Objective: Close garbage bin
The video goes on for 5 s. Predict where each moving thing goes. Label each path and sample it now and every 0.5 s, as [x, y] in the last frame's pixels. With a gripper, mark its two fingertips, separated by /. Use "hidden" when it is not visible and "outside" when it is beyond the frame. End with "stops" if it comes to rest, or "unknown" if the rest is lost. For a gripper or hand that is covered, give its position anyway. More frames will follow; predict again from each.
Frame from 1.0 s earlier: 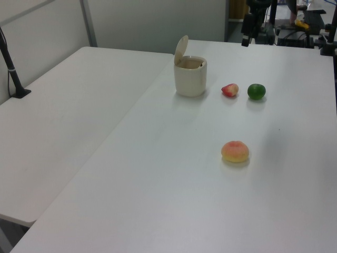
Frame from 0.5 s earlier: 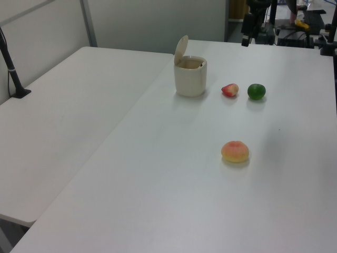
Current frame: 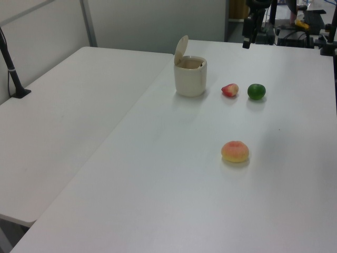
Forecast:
cream garbage bin lid: [181, 50] [181, 50] [181, 50] [181, 50] [181, 50] [181, 50] [181, 50] [182, 51] [184, 52] [186, 55] [188, 58]
gripper: [251, 43]/[245, 48] [237, 43]/[237, 43] [216, 31]/[216, 31] [200, 24]/[200, 24] [191, 21]/[191, 21] [186, 22]/[186, 22] [184, 29]/[184, 29] [184, 35]/[183, 35] [185, 38]/[185, 38] [191, 46]/[191, 46] [194, 51]/[194, 51]

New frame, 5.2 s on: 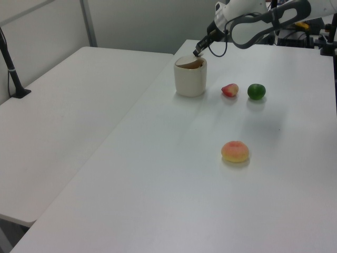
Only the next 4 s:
gripper: [195, 54]/[195, 54] [197, 60]/[197, 61] [197, 62]/[197, 62] [197, 62]/[197, 62] [197, 60]/[197, 60] [205, 46]/[205, 46] [228, 35]/[220, 37] [253, 28]/[242, 34] [256, 36]/[247, 44]

